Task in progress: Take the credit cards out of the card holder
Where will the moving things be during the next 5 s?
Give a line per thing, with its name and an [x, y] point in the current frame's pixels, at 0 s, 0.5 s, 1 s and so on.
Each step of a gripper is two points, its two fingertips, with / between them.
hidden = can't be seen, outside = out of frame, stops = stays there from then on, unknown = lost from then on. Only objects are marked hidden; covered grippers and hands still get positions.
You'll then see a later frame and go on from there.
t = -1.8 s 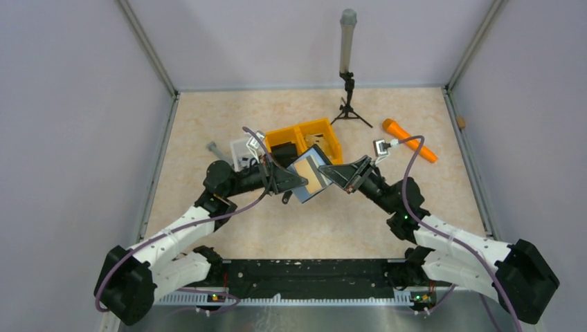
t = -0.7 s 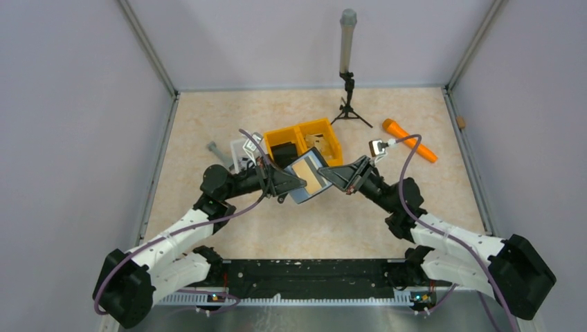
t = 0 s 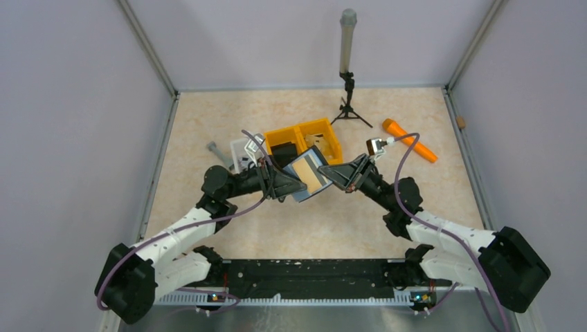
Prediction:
black card holder with blue lining: [309, 173] [310, 172] [312, 172] [317, 167] [328, 162] [364, 158] [401, 157] [427, 158] [433, 161] [407, 162] [362, 168]
gold credit card with black stripe: [308, 174] [308, 175] [307, 175] [301, 178] [297, 177] [300, 156] hidden [318, 143] [318, 144] hidden [318, 147]
robot's left gripper: [306, 183]/[306, 184] [307, 184]/[307, 184] [305, 185]/[305, 186] [307, 185]/[307, 185] [295, 187]/[295, 187] [302, 180]/[302, 180] [322, 134]/[322, 134] [309, 138]/[309, 138] [311, 133]/[314, 146] [308, 137]/[324, 155] [300, 172]/[316, 183]
robot's right gripper: [319, 167]/[319, 167] [320, 168]/[320, 168] [325, 165]/[325, 165] [321, 167]/[321, 167] [340, 155]/[340, 155] [372, 156]/[372, 156] [399, 155]/[400, 156] [442, 158]/[443, 158] [443, 161]/[443, 161] [413, 160]/[413, 160] [365, 165]/[365, 165]

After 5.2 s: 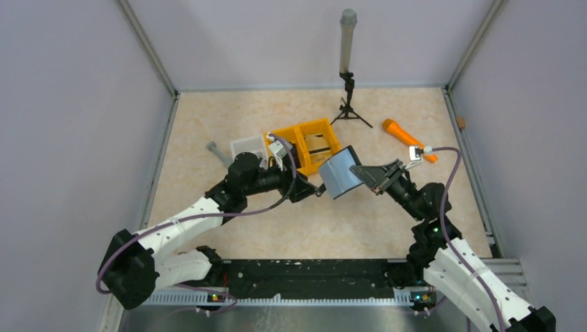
black card holder with blue lining: [341, 172] [338, 172] [336, 176] [331, 187] [324, 202] stops
robot's left gripper: [308, 178]/[318, 188] [311, 183]/[319, 192] [316, 193]/[316, 193] [315, 200]/[315, 200] [318, 201]/[318, 201] [319, 202]/[319, 202] [319, 202]/[329, 200] [318, 197]/[329, 196] [256, 164]/[278, 164] [192, 168]/[216, 157] [187, 173]/[210, 163]
robot's right gripper: [352, 166]/[352, 166] [350, 166]/[350, 166] [350, 166]/[350, 166] [339, 183]/[339, 183] [323, 199]/[331, 193] [335, 194]/[345, 190] [347, 191]/[358, 189] [353, 190]/[363, 188] [364, 168]/[376, 167] [383, 150]/[397, 153] [398, 150]/[422, 156]

